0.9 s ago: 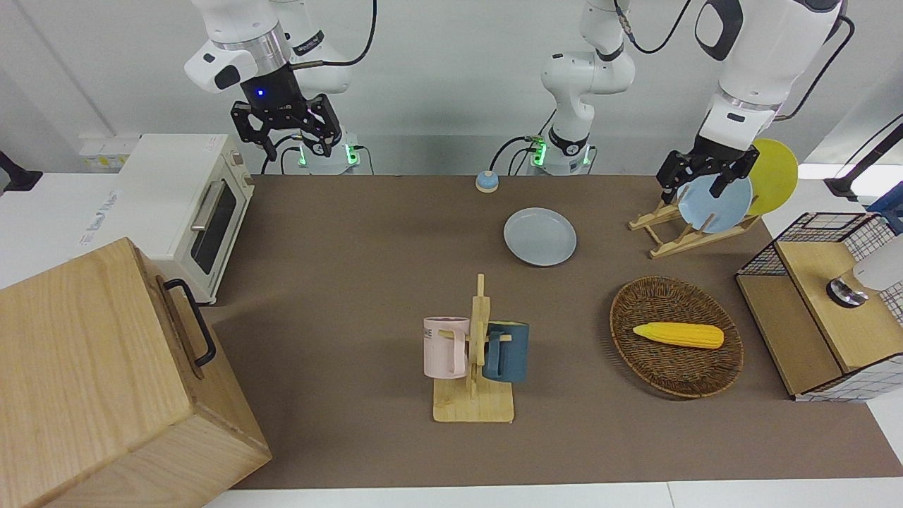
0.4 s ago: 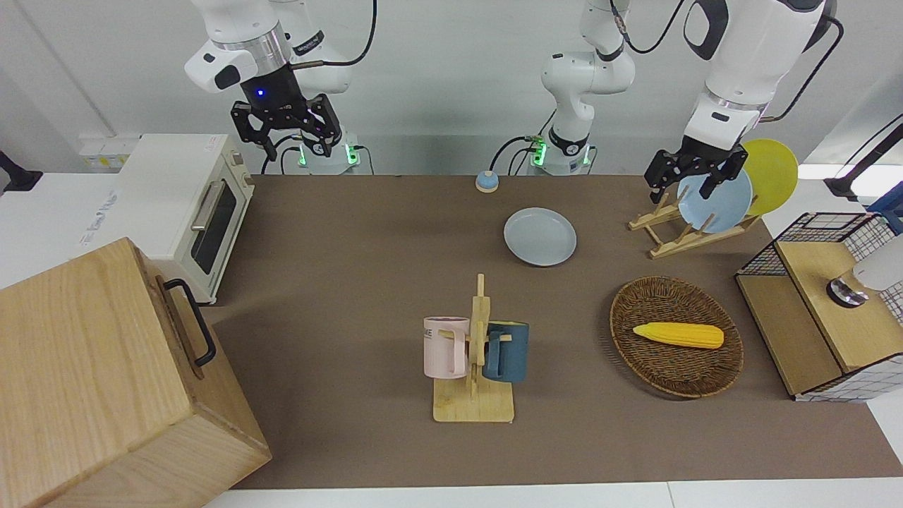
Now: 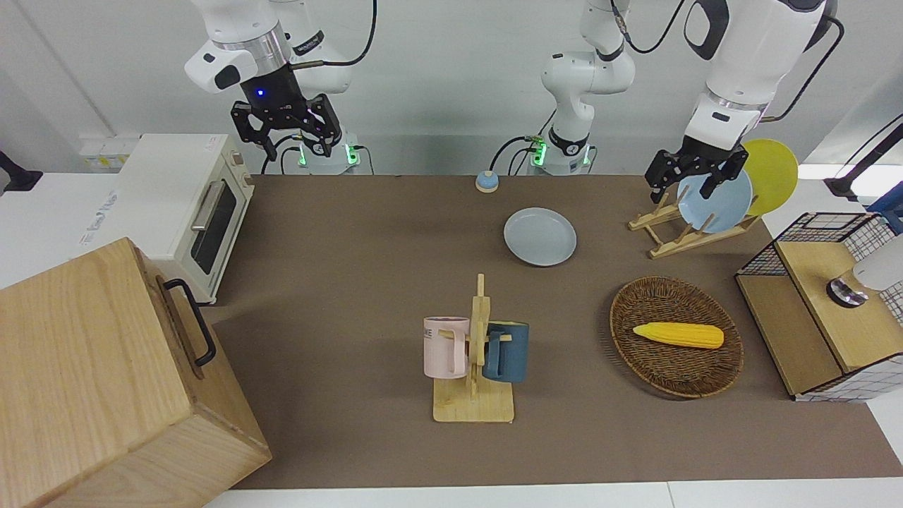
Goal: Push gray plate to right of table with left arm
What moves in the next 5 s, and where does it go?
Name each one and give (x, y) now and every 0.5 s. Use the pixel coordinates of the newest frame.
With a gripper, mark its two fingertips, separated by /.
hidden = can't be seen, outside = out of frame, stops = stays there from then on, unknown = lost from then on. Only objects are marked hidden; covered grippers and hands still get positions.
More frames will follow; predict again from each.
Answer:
right gripper: (653, 202)/(704, 198) (653, 202)/(704, 198) (653, 202)/(704, 198) (647, 216)/(695, 212) (635, 235)/(681, 230) (624, 245)/(666, 242) (613, 247)/(652, 244) (595, 245)/(630, 242) (574, 241)/(605, 239) (563, 238)/(587, 238) (557, 236)/(574, 236)

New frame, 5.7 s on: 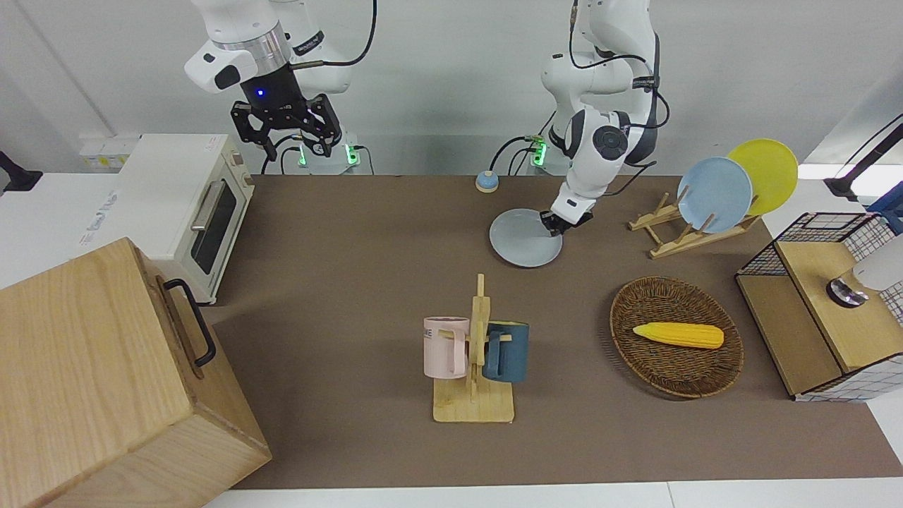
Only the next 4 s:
gray plate: (526, 237) (493, 237) (460, 236) (430, 236) (416, 236) (377, 236) stops
right gripper: (550, 233)/(556, 234) (518, 230)/(524, 232) (486, 228)/(491, 229) (458, 226)/(463, 227) (446, 227)/(451, 229) (407, 231)/(414, 234) (392, 231)/(425, 231) (454, 216)/(491, 213) (560, 210)/(601, 207)

